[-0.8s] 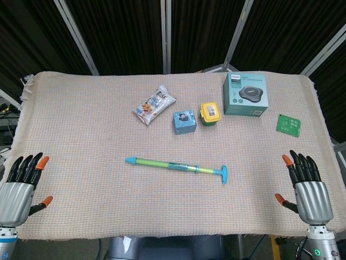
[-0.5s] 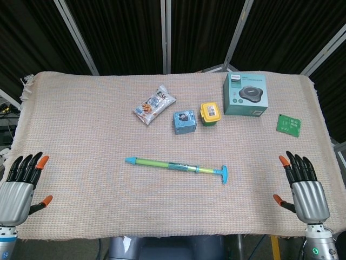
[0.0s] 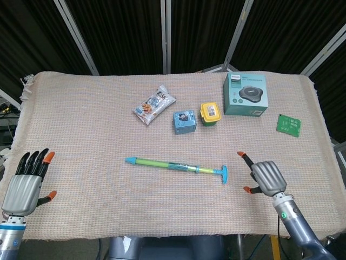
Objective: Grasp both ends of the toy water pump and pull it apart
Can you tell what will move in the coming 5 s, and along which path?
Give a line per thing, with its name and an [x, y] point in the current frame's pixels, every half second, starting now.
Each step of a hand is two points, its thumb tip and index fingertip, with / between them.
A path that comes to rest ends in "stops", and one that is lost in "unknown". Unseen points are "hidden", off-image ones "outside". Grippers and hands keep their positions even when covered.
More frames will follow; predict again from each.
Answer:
green and blue toy water pump: [177, 167] [177, 167] [177, 167] [177, 167] [175, 171] [176, 169] [176, 168] [176, 167] [176, 167] [176, 164] [176, 158]
left robot hand: [56, 192]/[54, 152] [57, 190]/[56, 151] [58, 190]/[57, 152] [58, 190]/[57, 151] [66, 183]/[68, 146] [114, 178]/[121, 152] [134, 177]/[141, 155] [143, 176]/[149, 158] [143, 172]/[146, 160] [139, 166]/[140, 157] [125, 158]/[125, 150]
right robot hand: [244, 188]/[238, 153] [222, 178]/[215, 159] [214, 178]/[210, 164] [212, 175]/[210, 168] [212, 175]/[210, 168] [213, 174]/[211, 167] [214, 173]/[212, 167] [214, 173]/[212, 166] [213, 173]/[212, 166] [214, 170]/[213, 164] [223, 164]/[223, 158]

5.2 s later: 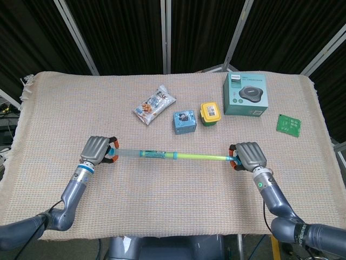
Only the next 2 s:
green and blue toy water pump: [175, 155] [175, 153] [174, 153] [181, 162] [183, 162]
left robot hand: [117, 156]/[117, 147] [105, 153]/[105, 145] [98, 152]/[97, 144] [91, 157]/[90, 126] [71, 168]/[67, 130]
right robot hand: [231, 162]/[231, 155] [244, 160]/[244, 154] [248, 160]/[248, 153] [252, 166]/[248, 135] [270, 174]/[270, 136]

